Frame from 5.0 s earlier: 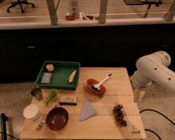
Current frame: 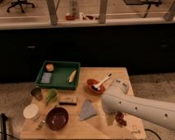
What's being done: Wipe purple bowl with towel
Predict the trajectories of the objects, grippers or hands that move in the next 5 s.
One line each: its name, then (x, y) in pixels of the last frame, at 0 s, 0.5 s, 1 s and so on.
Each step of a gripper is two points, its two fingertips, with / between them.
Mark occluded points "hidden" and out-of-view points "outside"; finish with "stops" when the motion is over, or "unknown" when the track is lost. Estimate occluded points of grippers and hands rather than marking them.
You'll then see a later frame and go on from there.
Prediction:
robot's right gripper: (109, 124)/(102, 102) (103, 125)/(97, 104) (99, 125)/(92, 104) (96, 124)/(90, 104) (96, 124)/(90, 104) (96, 123)/(90, 104) (97, 123)/(90, 105) (98, 122)/(91, 104) (99, 121)/(91, 104) (99, 120)/(91, 103) (100, 120)/(91, 103)

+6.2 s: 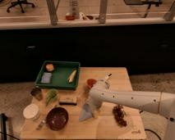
gray-blue towel: (86, 112) (84, 113) (82, 113) (81, 113) (79, 113) (77, 114) (75, 114) (74, 114) (70, 115) (64, 117) (58, 119)
robot's right gripper: (95, 117)/(87, 104) (91, 111)/(89, 109) (91, 109)/(90, 108) (91, 108)/(90, 107) (91, 107)/(90, 106) (90, 106)/(89, 105) (86, 105)/(85, 104) (81, 106)/(80, 105) (74, 109)/(73, 108) (65, 111)/(64, 110) (59, 113)/(58, 112)

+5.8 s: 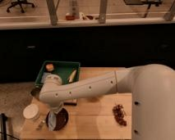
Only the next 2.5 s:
gray-blue towel: (52, 121) (49, 123) (48, 126) (53, 129) (59, 121) (56, 118)
robot's right gripper: (55, 113)/(54, 112) (52, 115)/(51, 114) (47, 121)/(46, 121) (53, 122)/(52, 122) (59, 115)/(58, 115) (54, 112)/(53, 112)

